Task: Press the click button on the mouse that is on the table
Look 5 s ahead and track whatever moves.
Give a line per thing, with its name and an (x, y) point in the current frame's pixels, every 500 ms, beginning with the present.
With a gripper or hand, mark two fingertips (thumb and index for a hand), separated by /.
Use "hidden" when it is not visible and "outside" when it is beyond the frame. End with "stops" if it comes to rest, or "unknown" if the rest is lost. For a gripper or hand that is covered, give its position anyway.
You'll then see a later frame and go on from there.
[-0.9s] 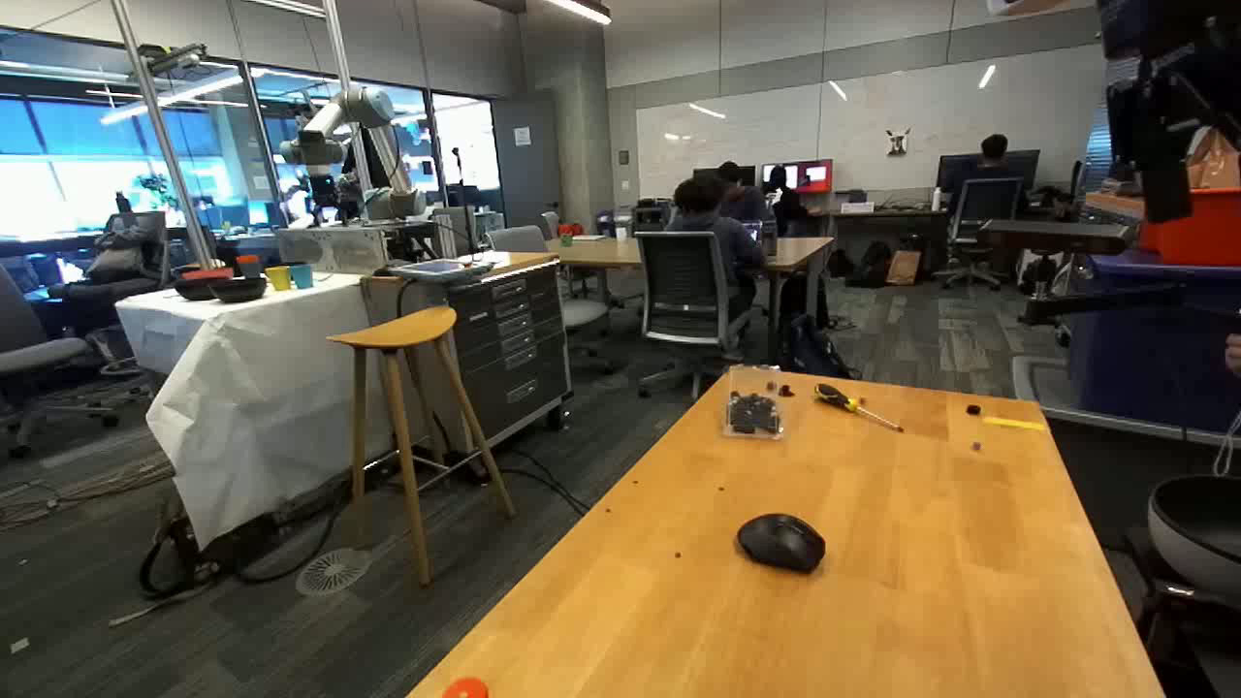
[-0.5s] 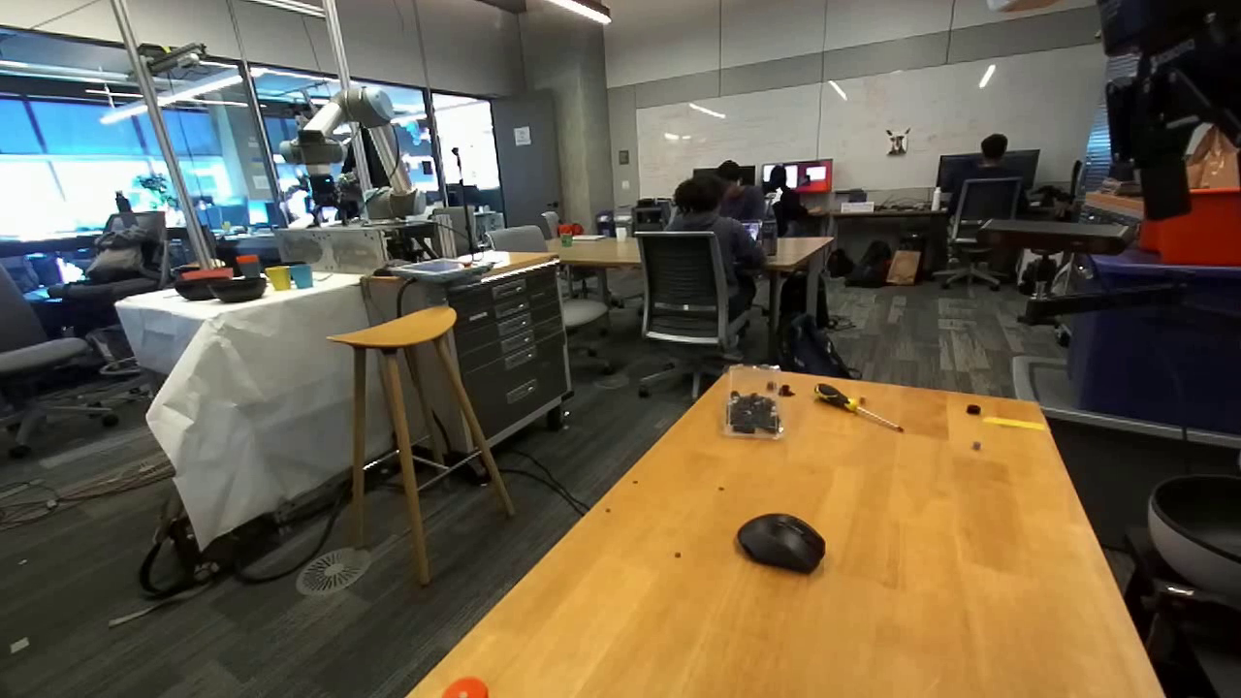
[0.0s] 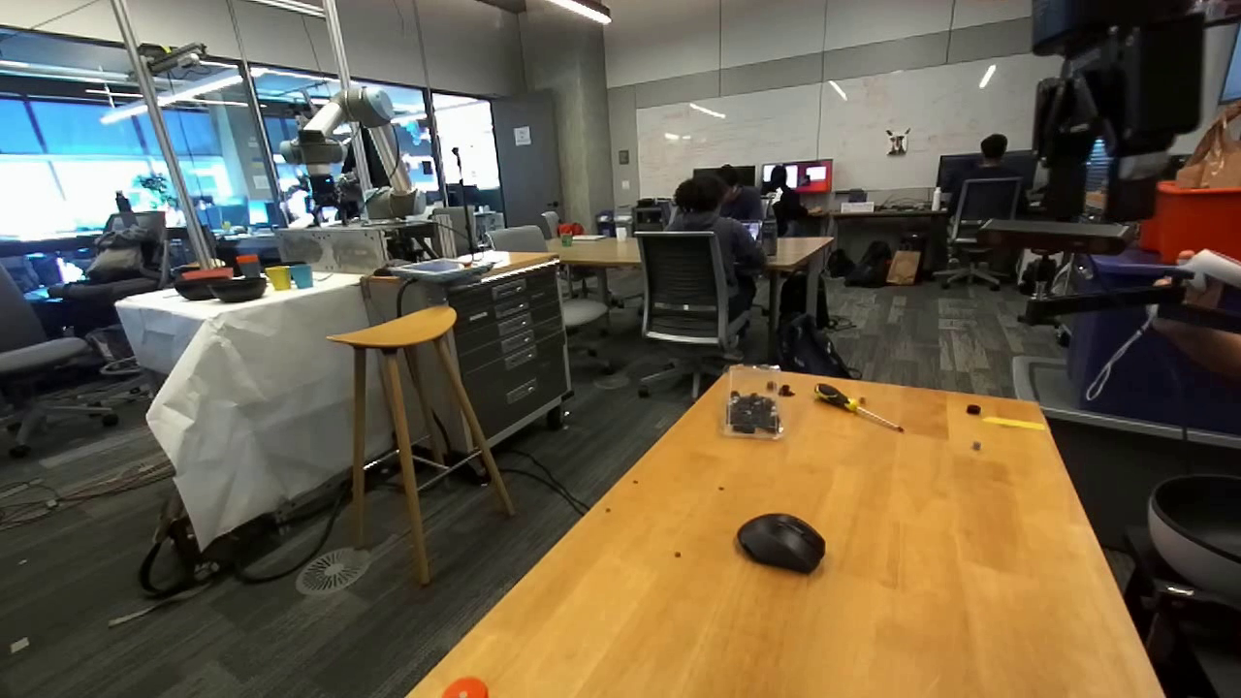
human hand: (1189, 256)/(1160, 285) (1143, 296)/(1118, 324) (1098, 336)/(1076, 363) (1079, 374)/(1058, 399) (1071, 408)/(1054, 430) (1067, 436)/(1057, 456) (1061, 450)/(1050, 468) (1067, 444)/(1055, 463) (1091, 377)/(1076, 400) (1116, 311)/(1099, 339) (1159, 276)/(1143, 305)
gripper: (1068, 217)/(1126, 221) (866, 217)/(862, 224) (806, 303)/(803, 305) (803, 385)/(800, 389) (813, 438)/(810, 443) (832, 484)/(829, 489) (823, 510)/(820, 515) (813, 525)/(810, 531) (802, 511)/(798, 516) (793, 411)/(789, 414) (869, 334)/(864, 338)

